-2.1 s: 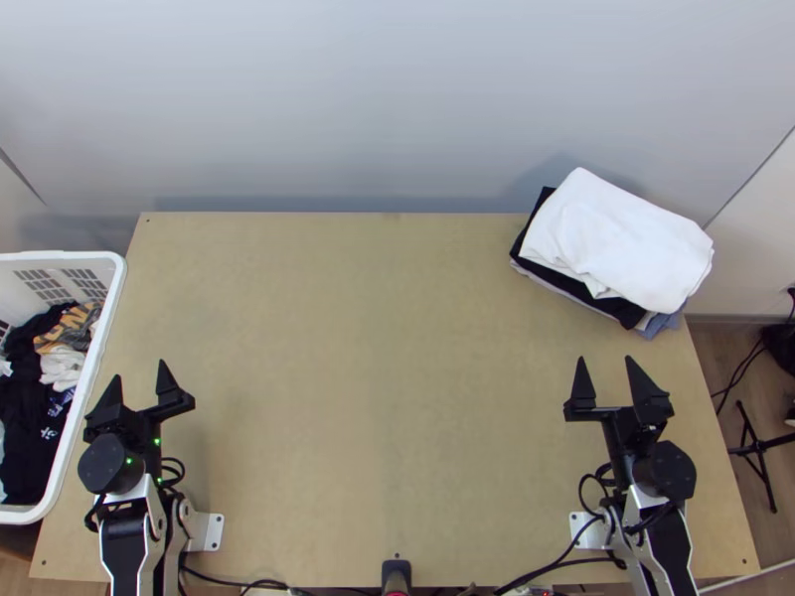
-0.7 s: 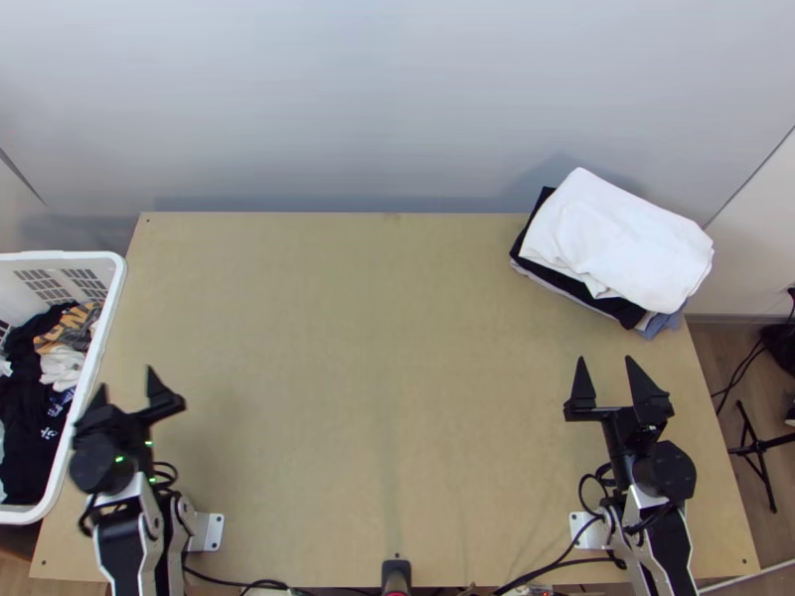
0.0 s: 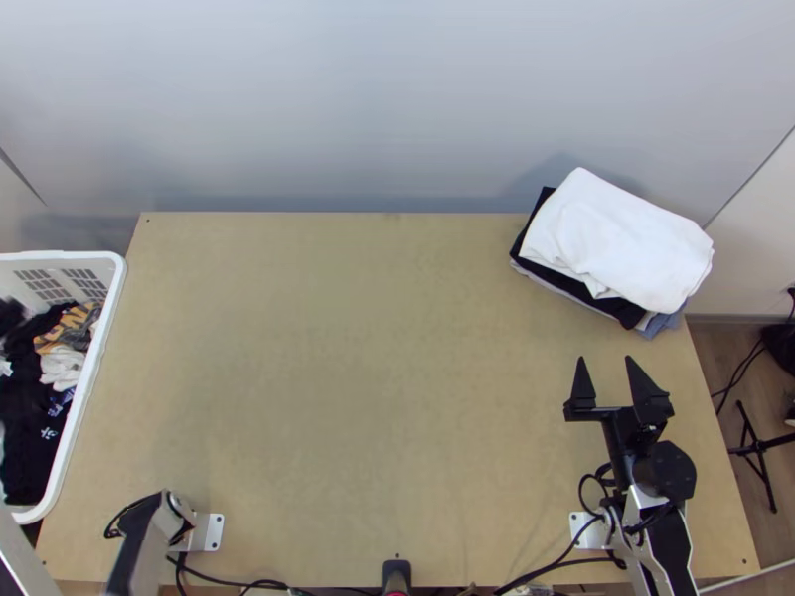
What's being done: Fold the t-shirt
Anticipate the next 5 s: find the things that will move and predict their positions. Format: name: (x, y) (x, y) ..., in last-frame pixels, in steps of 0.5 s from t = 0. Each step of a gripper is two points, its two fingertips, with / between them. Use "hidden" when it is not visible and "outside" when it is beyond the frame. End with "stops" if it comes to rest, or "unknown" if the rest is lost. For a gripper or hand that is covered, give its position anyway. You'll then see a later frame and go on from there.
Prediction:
white t-shirt with orange McLaren print: (68, 344) (68, 344) (68, 344) (68, 344) (66, 341) (51, 322) (52, 285) (124, 277) (239, 316) (292, 340) (345, 364)
robot's left gripper: outside outside (2, 325)/(34, 299) (46, 342)/(73, 318) (63, 338)/(73, 329) (12, 286)/(12, 286) outside (94, 212)/(94, 212) (294, 295)/(294, 295) (422, 366)/(422, 366) (496, 365)/(512, 380)

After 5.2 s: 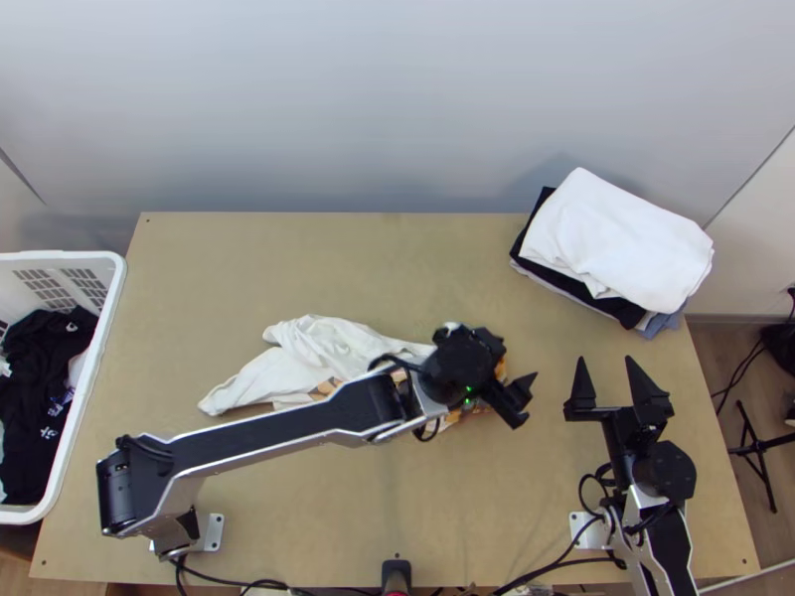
robot's left gripper: (504, 336)/(540, 372) (391, 227)/(438, 250) (172, 219)/(225, 219) (86, 290)/(140, 278) (101, 326)/(151, 314) (116, 335)/(165, 323) (110, 335)/(158, 320) (100, 335)/(149, 318) (93, 332)/(143, 316) stops
robot's right gripper: (576, 357)/(626, 356) (576, 357)/(626, 356) (576, 357)/(625, 356) (562, 360)/(606, 358) (548, 358)/(595, 345) (460, 323)/(503, 293) (349, 341)/(393, 330) (314, 347)/(356, 340) (293, 364)/(327, 353) (293, 351)/(324, 341) (311, 333)/(313, 332)

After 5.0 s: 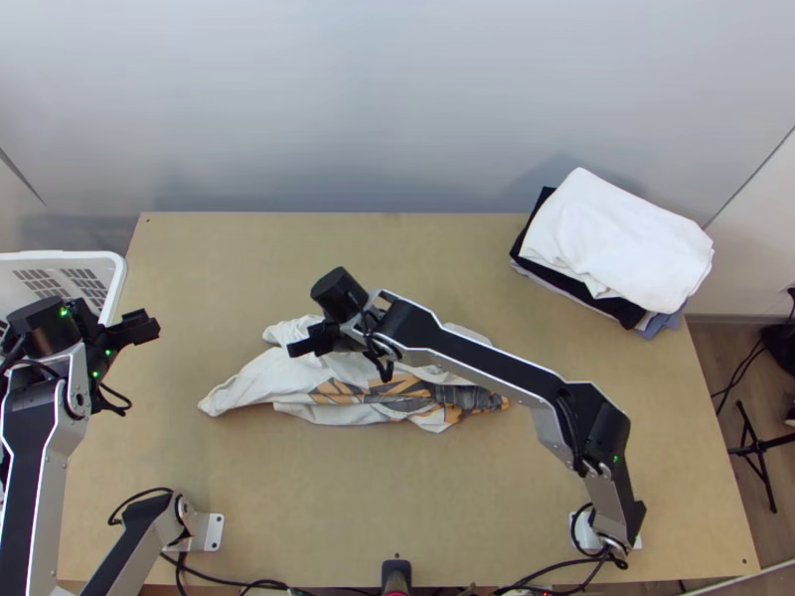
white t-shirt with orange McLaren print: (366, 374) (366, 374) (366, 374) (366, 374) (368, 368) (379, 358) (389, 349) stops
robot's left gripper: (92, 330)/(142, 314) (94, 329)/(143, 313) (95, 330)/(145, 314) (96, 329)/(145, 313) (99, 327)/(147, 312) (130, 323)/(178, 313) (164, 355)/(210, 358) (194, 359)/(233, 360) (211, 343)/(231, 316) (228, 344)/(238, 310) (238, 334)/(246, 305)
robot's right gripper: (310, 335)/(313, 334) (310, 318)/(338, 311) (299, 342)/(329, 333) (308, 347)/(322, 343) (337, 315)/(338, 315) (425, 250)/(426, 250) (500, 238)/(500, 239) (517, 245)/(517, 246) (512, 246)/(513, 246) (506, 245)/(506, 246) (504, 245)/(505, 245)

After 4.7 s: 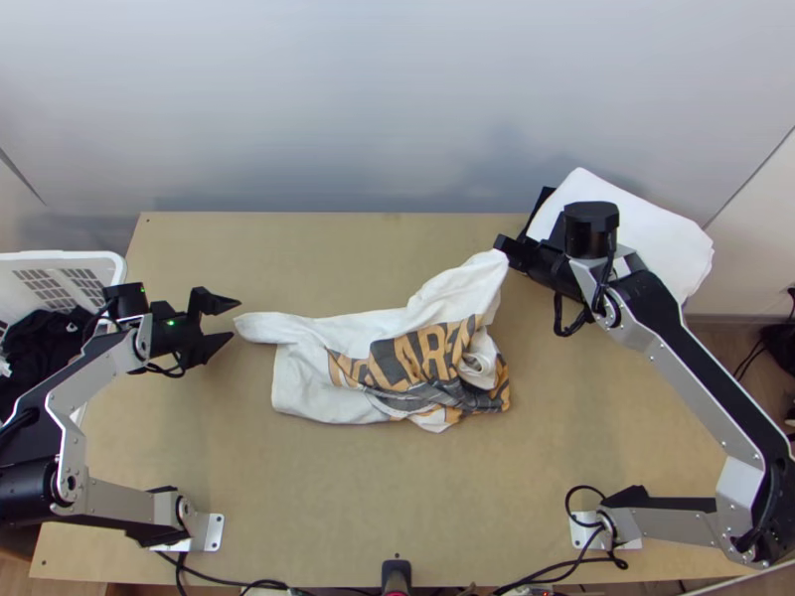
white t-shirt with orange McLaren print: (393, 354) (393, 354) (393, 354) (393, 354) (393, 354) (378, 319) (385, 209) (410, 192) (420, 453) (397, 462) (390, 451)
robot's left gripper: (233, 337)/(241, 303) (241, 333)/(248, 309) (241, 332)/(247, 313) (244, 332)/(249, 314) (246, 321)/(246, 321) (200, 274)/(200, 274) (70, 190)/(70, 190) outside outside (134, 373)/(134, 373) (184, 336)/(184, 336)
robot's right gripper: (505, 246)/(505, 246) (504, 245)/(505, 245) (503, 245)/(504, 246) (503, 246)/(503, 246) (504, 247)/(504, 247) (526, 217)/(527, 218) (633, 63)/(634, 63) outside outside (616, 339)/(616, 339) (544, 297)/(544, 297)

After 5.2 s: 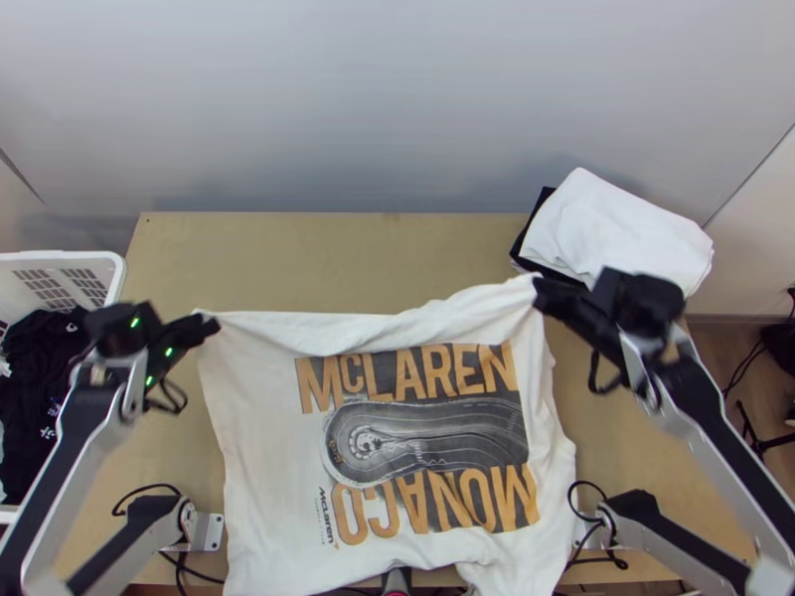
white t-shirt with orange McLaren print: (388, 447) (386, 408) (384, 379) (380, 364) stops
robot's left gripper: (201, 316)/(201, 315) (221, 277)/(221, 277) (215, 251)/(215, 251) (209, 245)/(215, 242) (171, 239)/(205, 221) (153, 287)/(194, 269) (149, 321)/(191, 304) (143, 331)/(187, 314) (143, 333)/(187, 315) (152, 374)/(199, 369) (167, 462)/(205, 477)
robot's right gripper: (533, 275)/(533, 275) (517, 242)/(518, 242) (506, 203)/(506, 204) (497, 188)/(505, 192) (518, 186)/(553, 214) (546, 379)/(589, 405) (543, 425)/(563, 434) (525, 432)/(560, 445) (522, 435)/(546, 443) (536, 431)/(537, 431) (536, 427)/(536, 427)

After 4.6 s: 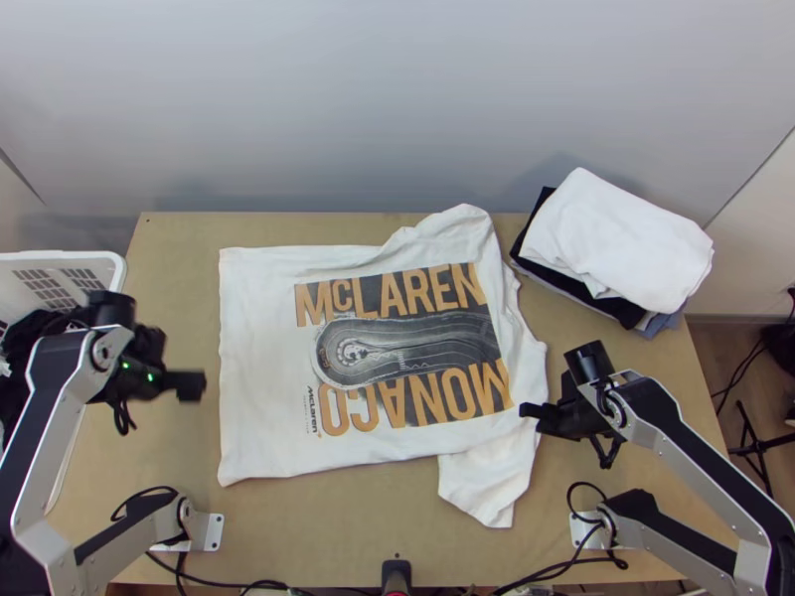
white t-shirt with orange McLaren print: (379, 358) (379, 358) (379, 358) (379, 358) (379, 358) (379, 356) (374, 328) (355, 253) (365, 166) (370, 244) (359, 401)
robot's left gripper: (156, 395)/(202, 395) (171, 472)/(208, 489) (192, 481)/(228, 492) (209, 480)/(237, 487) (213, 483)/(239, 486) (234, 474)/(235, 474) (221, 394)/(221, 394) (162, 240)/(162, 240) outside outside (68, 288)/(68, 288)
robot's right gripper: (536, 430)/(537, 430) (536, 426)/(536, 426) (533, 425)/(534, 426) (533, 425)/(533, 425) (534, 425)/(534, 425) (534, 423)/(535, 423) (538, 351)/(538, 351) (544, 212)/(544, 212) (656, 54)/(657, 54) outside (627, 269)/(627, 269)

